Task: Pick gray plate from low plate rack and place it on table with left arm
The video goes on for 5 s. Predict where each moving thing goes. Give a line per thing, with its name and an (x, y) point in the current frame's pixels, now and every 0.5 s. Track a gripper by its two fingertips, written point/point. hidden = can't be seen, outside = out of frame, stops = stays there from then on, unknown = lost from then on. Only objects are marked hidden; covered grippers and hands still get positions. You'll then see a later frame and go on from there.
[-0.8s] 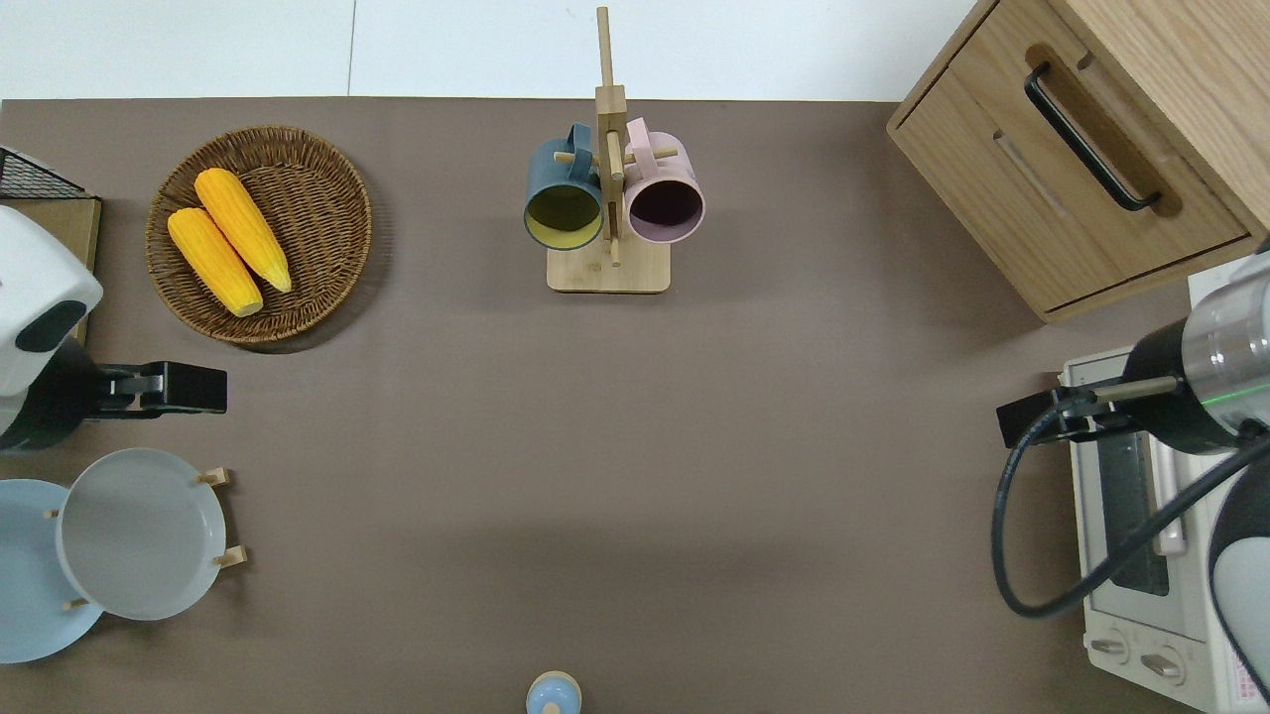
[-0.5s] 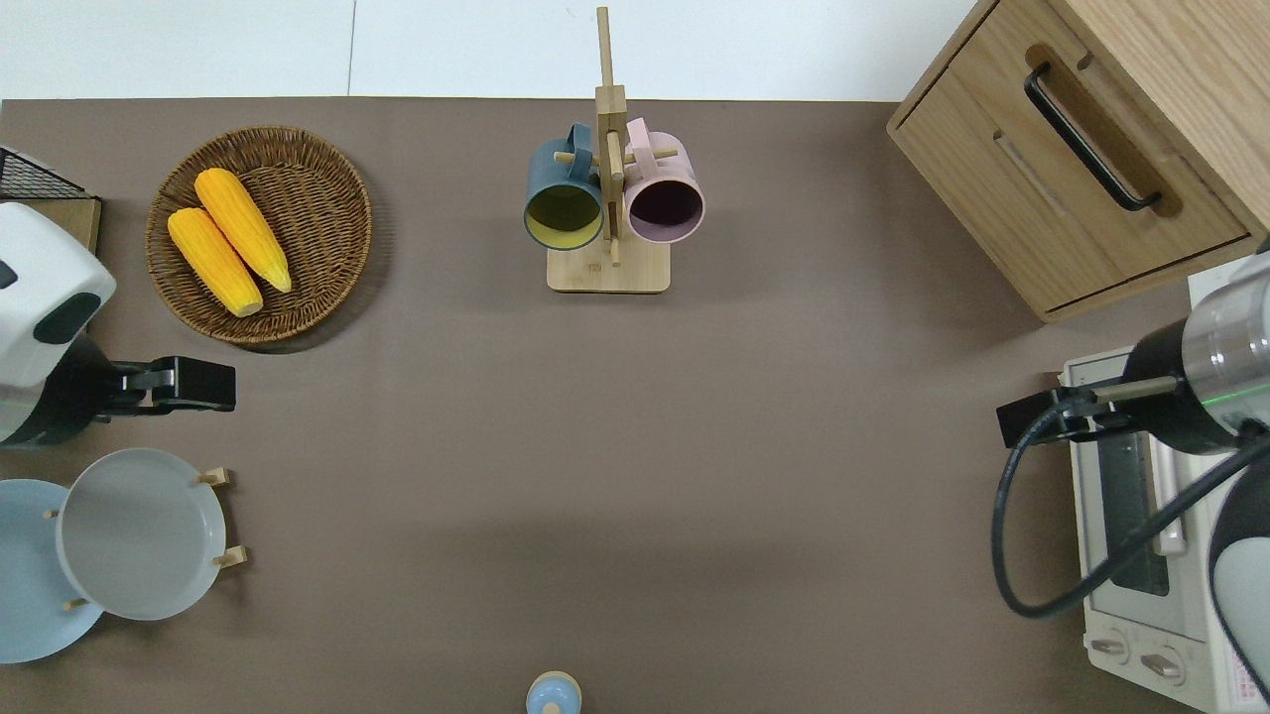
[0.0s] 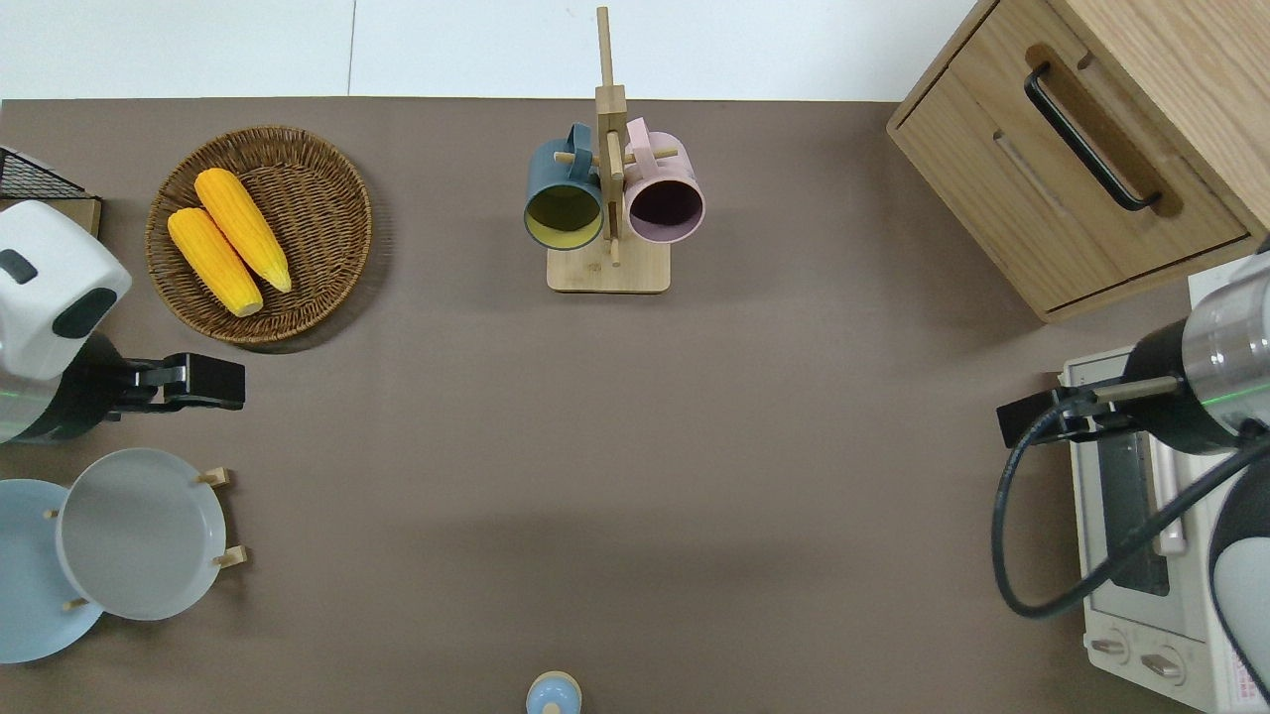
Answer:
gray plate: (141, 534) (141, 534) (141, 534) (141, 534) (141, 534) (141, 533) (142, 532) (141, 530) (239, 511) (332, 496) (397, 497)
robot's left gripper: (236, 398)/(121, 410) (216, 421)/(97, 429) (160, 490)/(37, 492) (133, 530)/(18, 537) (110, 539)/(43, 544) (105, 538)/(42, 544) (81, 540)/(67, 541) (71, 539)/(56, 541) (109, 536)/(95, 538) (274, 499)/(264, 502) (340, 505)/(331, 508)

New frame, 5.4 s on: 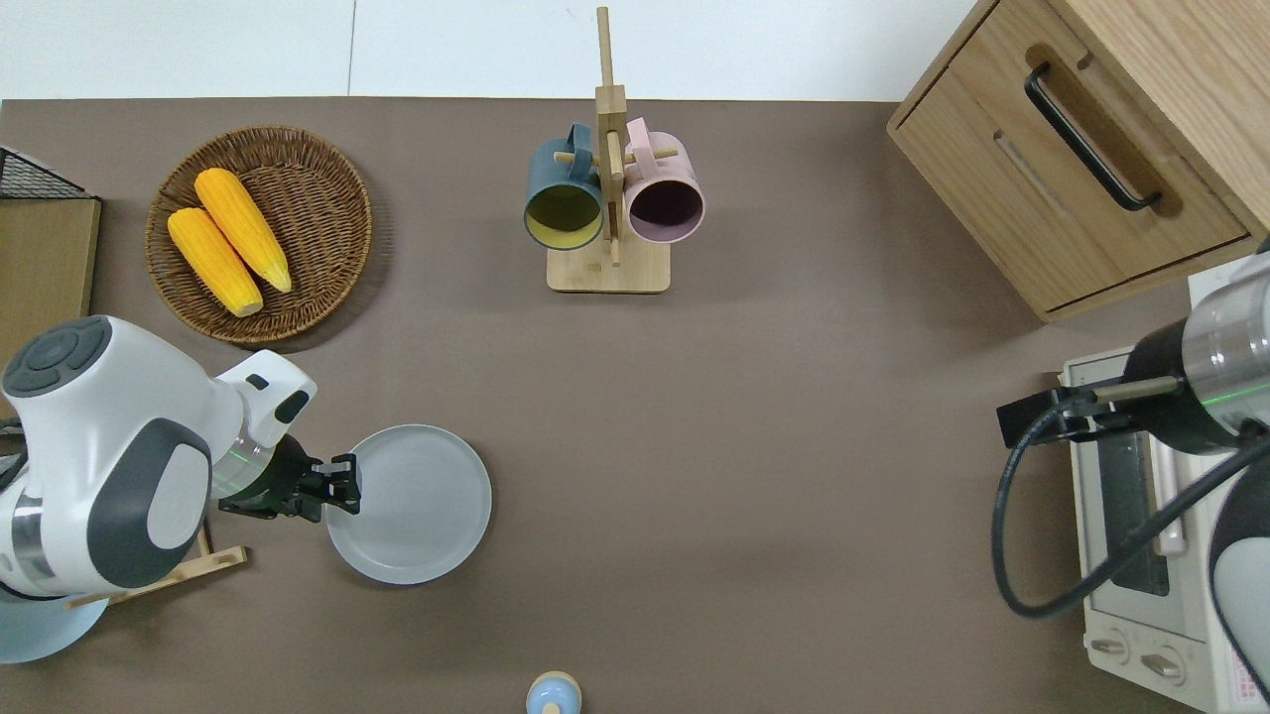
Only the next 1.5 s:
robot's left gripper: (356, 507)/(321, 515) (340, 467)/(259, 483) (257, 408)/(156, 419) (230, 400)/(121, 409)

